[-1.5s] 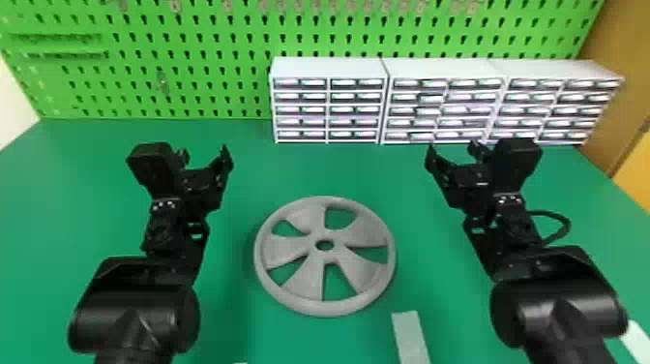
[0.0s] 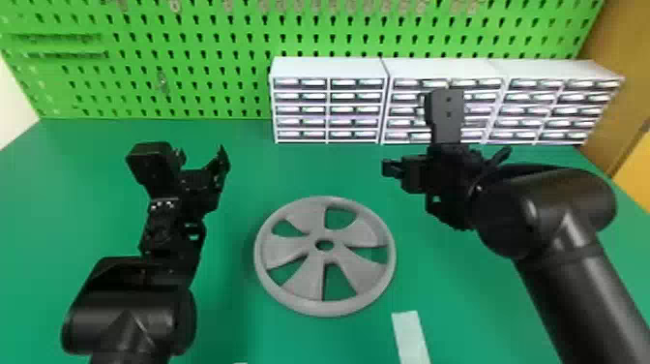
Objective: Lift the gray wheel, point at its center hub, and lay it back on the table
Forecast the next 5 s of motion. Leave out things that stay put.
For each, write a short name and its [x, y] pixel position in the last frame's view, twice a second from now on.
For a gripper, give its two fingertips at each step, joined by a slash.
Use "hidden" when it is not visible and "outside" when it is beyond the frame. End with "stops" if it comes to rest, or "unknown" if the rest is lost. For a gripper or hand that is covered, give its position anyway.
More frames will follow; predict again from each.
gray spoked wheel: [325, 255] [325, 255] [325, 255] [325, 255] [325, 255] [325, 255] [325, 255] [324, 255] [322, 270] stops
robot's left gripper: [187, 150]/[222, 147] [184, 139]/[220, 139] [187, 136]/[224, 137] [163, 138]/[202, 140] [152, 147]/[192, 148] [154, 144]/[193, 145] stops
robot's right gripper: [389, 161]/[423, 159] [380, 199]/[412, 200] [377, 214]/[408, 215] [369, 225]/[400, 224] [367, 234]/[399, 232] [366, 247]/[397, 245] [368, 252]/[399, 249] [374, 252]/[392, 250] [382, 249]/[387, 249] [383, 246]/[388, 245] [384, 243]/[389, 242]

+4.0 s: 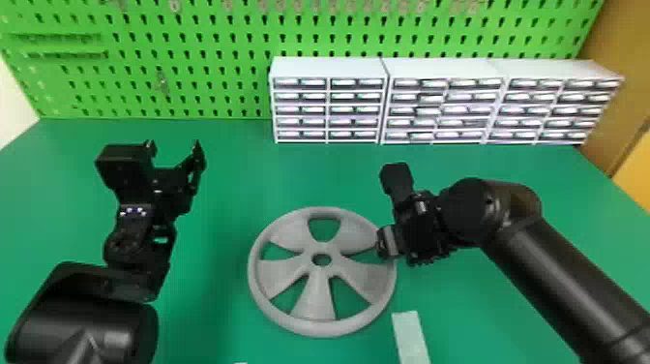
gray spoked wheel: [322, 270] [323, 268] [324, 266] [320, 232] [316, 199] [316, 165] [320, 131] [321, 121] [327, 116] stops
robot's left gripper: [158, 141]/[197, 142] [158, 141]/[197, 142] [158, 141]/[197, 142] [158, 141]/[197, 142] [160, 142]/[198, 142] [163, 143]/[201, 143] [167, 144]/[205, 144] [170, 145]/[207, 145] [178, 147]/[214, 147] [184, 149]/[220, 148] [195, 148]/[213, 147]
robot's right gripper: [382, 249]/[387, 249] [383, 246]/[388, 245] [384, 243]/[389, 242] [382, 228]/[387, 227] [380, 189]/[385, 188] [382, 155]/[387, 155] [389, 120]/[394, 119] [393, 112]/[398, 111] [401, 109]/[407, 108] stops

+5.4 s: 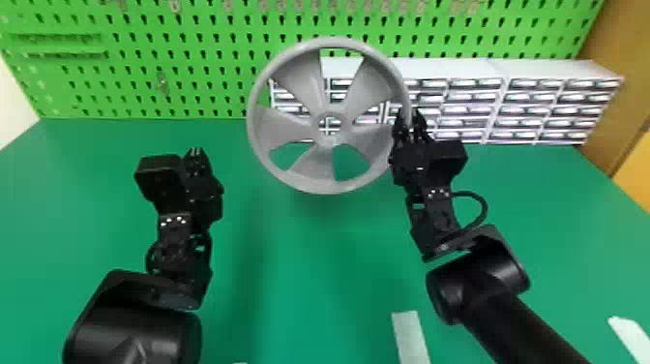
gray spoked wheel: [328, 115] [331, 114] [331, 113] [325, 115] [320, 116] [320, 118] [318, 122] [315, 123] stops
robot's left gripper: [200, 149]/[201, 149] [214, 156]/[214, 155] [263, 154]/[263, 154] [314, 160]/[315, 160] [338, 157]/[339, 157] [333, 147]/[334, 147] [312, 133]/[313, 133] [313, 127]/[313, 127] [312, 126]/[313, 126] [315, 130]/[316, 130] [317, 129]/[318, 129]
robot's right gripper: [404, 105]/[410, 105] [407, 104]/[413, 104] [406, 105]/[412, 104] [401, 105]/[407, 105] [395, 104]/[401, 103] [394, 106]/[401, 106] [392, 110]/[398, 109] stops

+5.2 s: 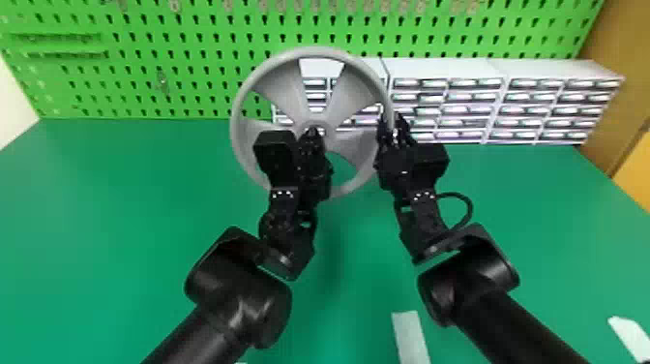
gray spoked wheel: [312, 124] [311, 124] [312, 124] [312, 124] [313, 124] [315, 125] [316, 125] [316, 129] [314, 137] [311, 155] [311, 173]
robot's left gripper: [317, 129]/[318, 129] [318, 130]/[318, 130] [317, 130]/[318, 130] [317, 131]/[318, 131] [322, 134]/[323, 134] [324, 147]/[325, 147] [323, 149]/[324, 149] [315, 150]/[316, 150] [311, 149]/[312, 149] stops
robot's right gripper: [386, 110]/[392, 109] [386, 110]/[392, 110] [387, 110]/[393, 109] [387, 110]/[393, 109] [388, 111]/[394, 111] [389, 113]/[395, 112] [390, 112]/[396, 111] [393, 114]/[398, 113] [382, 122]/[388, 121] [372, 133]/[377, 132] [370, 144]/[375, 143]

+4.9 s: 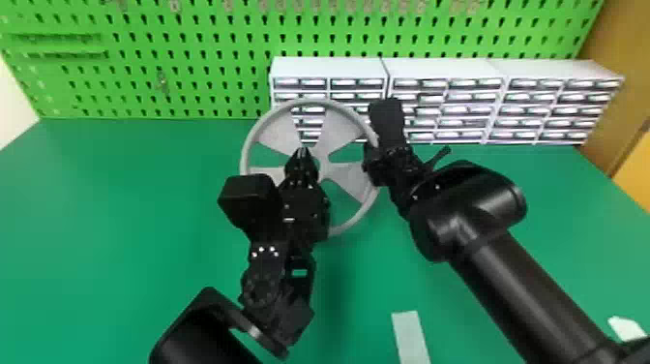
gray spoked wheel: [311, 169] [313, 190] [314, 212] [317, 231] [322, 244] [327, 257] stops
robot's left gripper: [307, 148]/[308, 148] [304, 148]/[305, 148] [304, 146]/[305, 146] [305, 144]/[306, 144] [305, 143]/[306, 143] [306, 142]/[307, 142] [305, 142]/[306, 142] [304, 142]/[305, 142] [304, 142]/[305, 142] [304, 143]/[305, 142] [294, 141]/[294, 141]
robot's right gripper: [370, 141]/[375, 139] [370, 163]/[375, 161] [369, 184]/[374, 183] [372, 201]/[377, 199] [376, 222]/[381, 221] [381, 238]/[386, 236] [381, 239]/[385, 237] [372, 241]/[393, 234] [365, 240]/[405, 228] [365, 237]/[406, 225] [363, 225]/[405, 218]

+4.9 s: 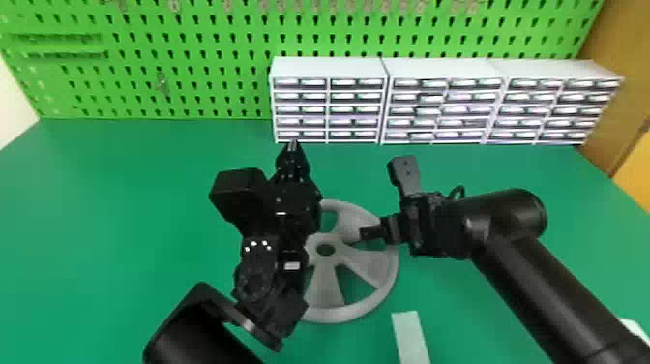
robot's left gripper: [299, 142]/[300, 141] [257, 137]/[258, 137] [216, 131]/[218, 131] [187, 135]/[201, 133] [171, 143]/[206, 138] [166, 149]/[203, 144] [166, 154]/[203, 148] [164, 137]/[202, 132] [112, 6]/[159, 5] outside outside
robot's right gripper: [364, 231]/[405, 223] [366, 191]/[409, 188] [376, 159]/[422, 156] [386, 140]/[435, 135] [394, 134]/[446, 130] [398, 134]/[452, 127] [410, 139]/[465, 133] [416, 120]/[471, 115] outside outside outside

